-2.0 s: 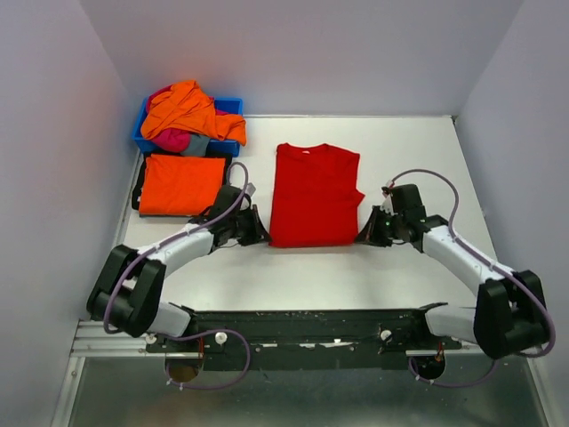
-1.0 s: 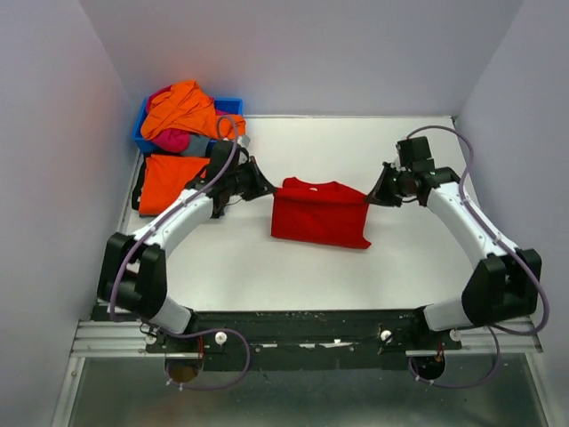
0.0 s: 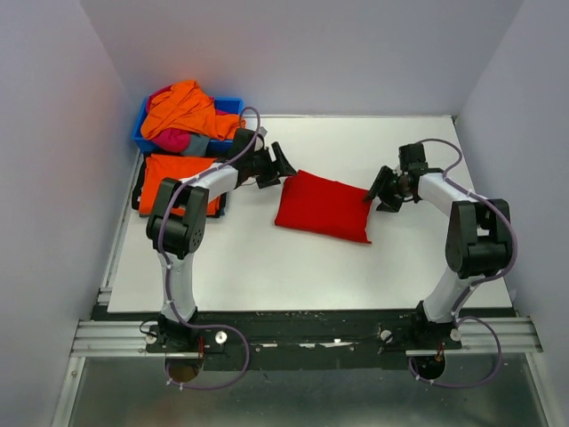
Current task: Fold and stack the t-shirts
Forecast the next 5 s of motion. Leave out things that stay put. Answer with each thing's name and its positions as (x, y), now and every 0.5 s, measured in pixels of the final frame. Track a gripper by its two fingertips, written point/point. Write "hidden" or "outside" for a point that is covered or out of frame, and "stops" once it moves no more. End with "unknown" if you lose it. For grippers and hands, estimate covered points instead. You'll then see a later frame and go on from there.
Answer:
red t-shirt: (325, 206) (325, 206) (320, 207) (308, 210) (304, 208) (303, 207) (302, 209) (287, 199) (255, 186) (176, 176) (171, 178)
robot's left gripper: (280, 182)/(296, 174) (283, 187)/(297, 180) (289, 185)/(290, 185) (267, 199)/(267, 199) (265, 191)/(265, 191) (265, 190)/(265, 190) (265, 190)/(265, 190) (258, 186)/(258, 186) (204, 163)/(204, 163) (120, 159)/(120, 159) (122, 161)/(122, 161)
robot's right gripper: (364, 200)/(377, 208) (364, 202)/(371, 206) (360, 201)/(366, 204) (355, 196)/(366, 202) (337, 196)/(348, 201) (340, 197)/(346, 201) (341, 200)/(341, 200) (346, 190)/(346, 190) (301, 177)/(301, 177) (221, 168)/(221, 168) (211, 177)/(211, 177)

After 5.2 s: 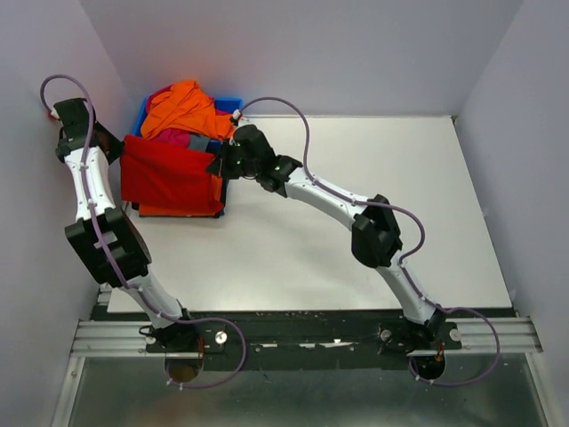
red t-shirt: (169, 175) (180, 179) stops
robot's left gripper: (120, 152)/(120, 152) (141, 160)/(142, 159) (128, 153)/(139, 143) (159, 176)/(159, 176) (159, 176)/(159, 176) (169, 151)/(169, 151) (179, 164)/(179, 164) (200, 154)/(200, 154) (209, 161)/(209, 161) (235, 200)/(257, 193) (218, 225)/(241, 219)
robot's right gripper: (209, 170)/(209, 170) (219, 170)/(224, 171) (218, 171)/(218, 171) (189, 190)/(189, 190) (199, 195)/(199, 195) (224, 176)/(224, 176) (268, 190)/(268, 190) (288, 197)/(288, 197) (295, 203)/(295, 203) (330, 196)/(353, 194) (366, 218)/(391, 221)

